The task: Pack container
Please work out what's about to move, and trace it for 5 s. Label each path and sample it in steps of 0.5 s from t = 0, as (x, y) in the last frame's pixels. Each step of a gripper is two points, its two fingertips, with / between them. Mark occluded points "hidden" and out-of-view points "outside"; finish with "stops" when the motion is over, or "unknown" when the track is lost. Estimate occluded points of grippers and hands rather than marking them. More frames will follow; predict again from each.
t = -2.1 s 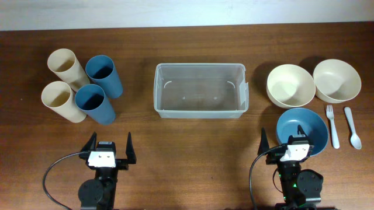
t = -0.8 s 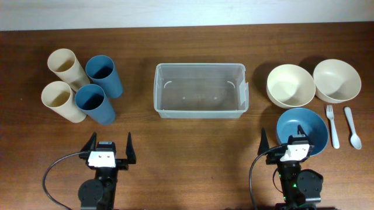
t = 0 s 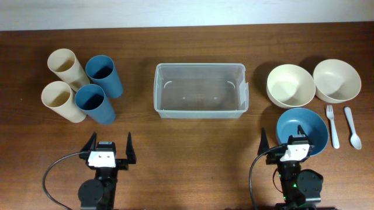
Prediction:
robot's right gripper: (264, 129)/(295, 127) (264, 129)/(295, 127) (263, 129)/(295, 127) (256, 131)/(286, 125) (253, 130)/(285, 116) (248, 101)/(276, 93) (263, 77)/(295, 75) (273, 70)/(302, 72) (266, 82)/(293, 82) (264, 84)/(290, 85) (262, 89)/(288, 89)

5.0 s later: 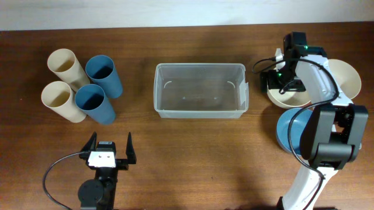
cream bowl: (290, 86) (290, 86) (291, 86) (292, 88) (295, 92) (295, 85) (279, 62) (257, 62) (233, 79) (213, 90) (215, 91)
blue bowl: (302, 132) (302, 132) (302, 132) (302, 134) (303, 146) (303, 149) stops
robot's right gripper: (262, 89)/(288, 89) (257, 95)/(282, 94) (261, 94)/(281, 93) (262, 95)/(279, 95) (271, 94)/(271, 94) (273, 87)/(273, 87) (272, 49)/(272, 49) (220, 65)/(220, 65) (208, 82)/(208, 82) (201, 81)/(201, 81) (219, 74)/(249, 70)

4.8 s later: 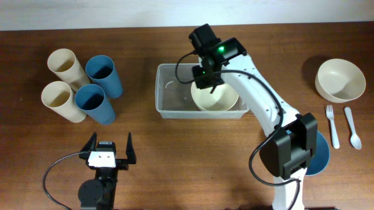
cream bowl: (340, 80) (340, 80) (340, 80) (340, 80) (340, 80) (339, 77) (333, 60) (295, 61) (236, 74) (217, 80) (214, 85)
robot's right gripper: (202, 83)/(214, 80) (282, 50)/(313, 56) (334, 65)/(354, 87) (350, 81)/(362, 106) (339, 87)/(350, 111) (342, 94)/(346, 102) (339, 90)/(339, 90) (313, 45)/(313, 45) (248, 71)/(248, 71) (238, 79)/(238, 79) (235, 81)/(237, 81)

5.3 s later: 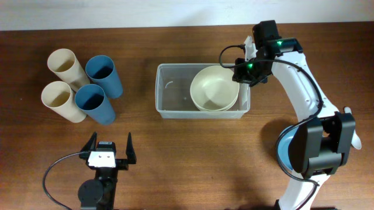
robot's right gripper: (233, 79)/(238, 79) (236, 80)/(239, 81) (236, 83)/(240, 84) (237, 83)/(237, 83) (233, 83)/(233, 83) (247, 71)/(257, 73) (285, 77)/(300, 83) (299, 121)/(327, 146) (298, 145)/(314, 176) (310, 155)/(315, 186) (300, 157)/(306, 187)

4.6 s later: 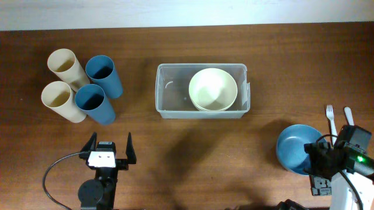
blue bowl: (303, 149) (303, 149) (303, 149) (301, 147) (308, 120) (318, 80) (258, 69) (210, 71) (211, 81) (213, 87) (213, 87)
robot's right gripper: (307, 154)/(313, 185) (300, 157)/(305, 187) (297, 156)/(303, 184) (297, 164)/(300, 176) (298, 167)/(298, 167) (323, 112)/(323, 112) (273, 67)/(273, 67) (227, 85)/(227, 85) (232, 88)/(233, 89) stops

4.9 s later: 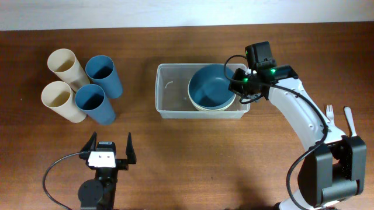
robot's left gripper: (96, 133)/(128, 133) (96, 133)/(128, 133) (96, 133)/(128, 133) (96, 133)/(128, 133) (96, 133)/(128, 133) (96, 133)/(128, 133) (96, 133)/(128, 133) (96, 133)/(128, 133) (96, 133)/(128, 133) (107, 128)/(138, 134) (97, 114)/(134, 124)
robot's right gripper: (233, 88)/(235, 89) (234, 89)/(234, 89) (239, 88)/(239, 88) (236, 89)/(236, 89) (233, 89)/(237, 91) (227, 84)/(244, 95) (272, 63)/(300, 76) (331, 73)/(358, 94) (337, 80)/(363, 103) stops

